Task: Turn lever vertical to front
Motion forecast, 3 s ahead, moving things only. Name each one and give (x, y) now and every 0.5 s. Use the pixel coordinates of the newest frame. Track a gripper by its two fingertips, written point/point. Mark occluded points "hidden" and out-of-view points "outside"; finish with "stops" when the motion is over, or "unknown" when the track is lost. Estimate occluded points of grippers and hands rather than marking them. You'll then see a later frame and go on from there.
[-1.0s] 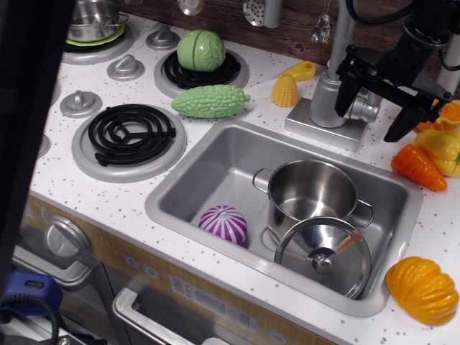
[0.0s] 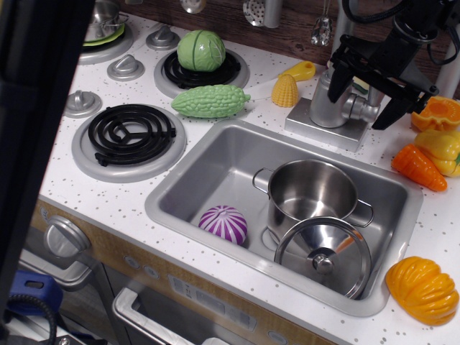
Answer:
gray faucet lever: (375, 93) (375, 93) (375, 93) (375, 93) (374, 96) (371, 103) (368, 111)
black robot gripper: (333, 100)/(377, 129) (336, 92)/(380, 118) (349, 71)/(393, 96) (367, 70)/(391, 82) (370, 75)/(390, 83) (367, 86)/(386, 94) (361, 104)/(381, 110)

